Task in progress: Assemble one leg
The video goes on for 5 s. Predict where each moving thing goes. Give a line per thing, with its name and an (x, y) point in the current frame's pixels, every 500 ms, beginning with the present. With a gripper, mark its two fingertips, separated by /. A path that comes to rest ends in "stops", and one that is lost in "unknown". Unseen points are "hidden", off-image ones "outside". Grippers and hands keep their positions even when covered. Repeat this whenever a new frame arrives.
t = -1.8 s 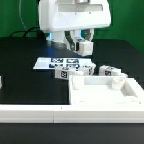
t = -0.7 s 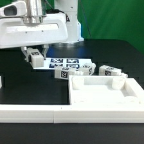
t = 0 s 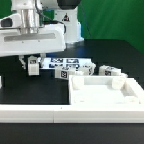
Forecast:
white table leg with tags: (33, 66) (36, 66) (36, 67) (34, 68) stops
gripper: (27, 69)/(37, 68) (31, 69)/(40, 69) (31, 71)/(40, 70) (27, 71)/(43, 70) (24, 71)/(45, 70) (24, 62)/(45, 60) (33, 58)/(54, 53) (27, 66)/(48, 58) (32, 66)/(52, 57) (22, 68)/(42, 61) (20, 69)/(41, 62)

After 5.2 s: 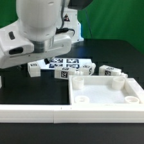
white table leg with tags: (34, 69) (34, 69) (34, 69) (34, 69) (34, 69) (34, 69) (36, 68) (39, 68) (39, 68) (39, 53) (53, 43)
gripper: (23, 68)/(44, 63) (23, 69)/(44, 64) (28, 71)/(48, 67) (22, 67)/(43, 64) (26, 70)/(47, 67) (26, 70)/(47, 67) (29, 71)/(47, 69) (35, 71)/(43, 69) (35, 71)/(44, 69) (33, 52)/(43, 50) (42, 49)/(52, 47)

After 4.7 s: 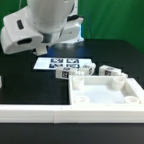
white table leg with tags: (40, 49) (62, 40) (80, 39) (99, 47) (111, 51) (121, 54) (137, 56) (134, 58) (134, 64) (134, 71) (135, 74)
gripper: (34, 50)/(44, 48) (61, 38)/(71, 36) (71, 34)/(82, 33) (104, 45)/(114, 44) (106, 45)/(117, 45) (116, 51)/(127, 50) (140, 49)/outside (121, 52)/(132, 51) (132, 55)/(143, 53) (131, 62)/(142, 61) (132, 71)/(143, 70)

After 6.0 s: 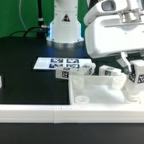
white table leg with tags: (136, 80) (135, 82) (134, 85) (134, 85) (135, 85) stops
gripper: (133, 73)/(143, 71) (132, 77)/(143, 75) (131, 79)/(142, 77) (131, 79)/(141, 77) (131, 79)/(142, 78) (124, 81)/outside (125, 75)/outside (125, 78)/outside (128, 77)/outside (124, 74)/outside (121, 78)/outside

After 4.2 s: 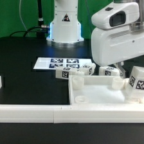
gripper: (128, 77)/outside (120, 78)/outside (121, 78)/outside (126, 78)/outside (128, 77)/(142, 77) (132, 75)/(142, 79) (133, 75)/outside (127, 75)/outside (121, 79)/outside (131, 79)/outside (129, 79)/(143, 80)

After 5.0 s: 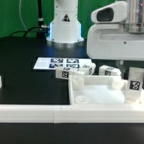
gripper: (129, 79)/(143, 80) (127, 78)/(137, 81) (123, 76)/outside (126, 77)/outside (126, 80)/outside (132, 78)/outside (128, 77)/(142, 79) (127, 77)/(138, 80) (122, 76)/outside (120, 80)/outside (122, 81)/outside

